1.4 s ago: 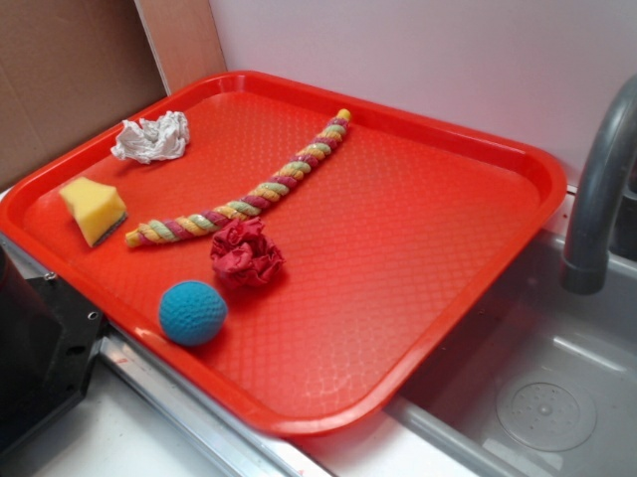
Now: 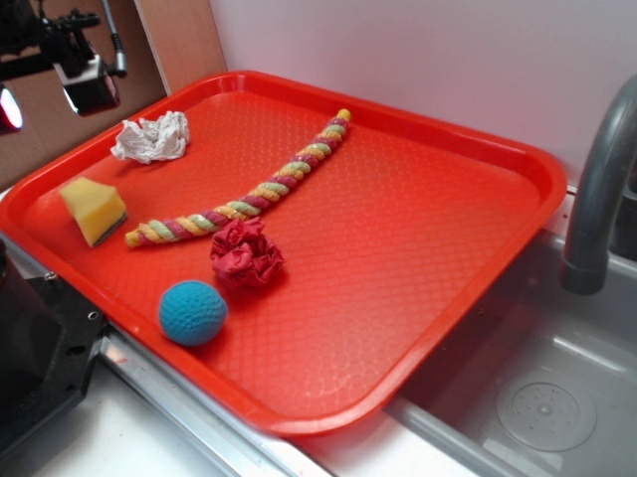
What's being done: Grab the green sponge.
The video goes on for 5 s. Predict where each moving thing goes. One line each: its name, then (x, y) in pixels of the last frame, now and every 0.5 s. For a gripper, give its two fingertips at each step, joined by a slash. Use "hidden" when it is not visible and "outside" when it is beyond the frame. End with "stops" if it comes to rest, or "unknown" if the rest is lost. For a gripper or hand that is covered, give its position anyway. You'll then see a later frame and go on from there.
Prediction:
yellow and green sponge: (95, 211) (97, 207) (92, 222) (89, 234) (84, 231) (98, 227) (98, 227) (100, 233) (86, 228) (102, 134) (127, 48)
robot's right gripper: (18, 130)/(98, 112) (46, 202)/(117, 180) (72, 231)/(143, 214) (94, 225)/(134, 219) (87, 169)/(113, 169) (75, 144)/(127, 154) (98, 201)/(142, 223) (114, 217)/(148, 241) (104, 209)/(130, 226) (122, 120)/(151, 134) (168, 16)/(202, 26)

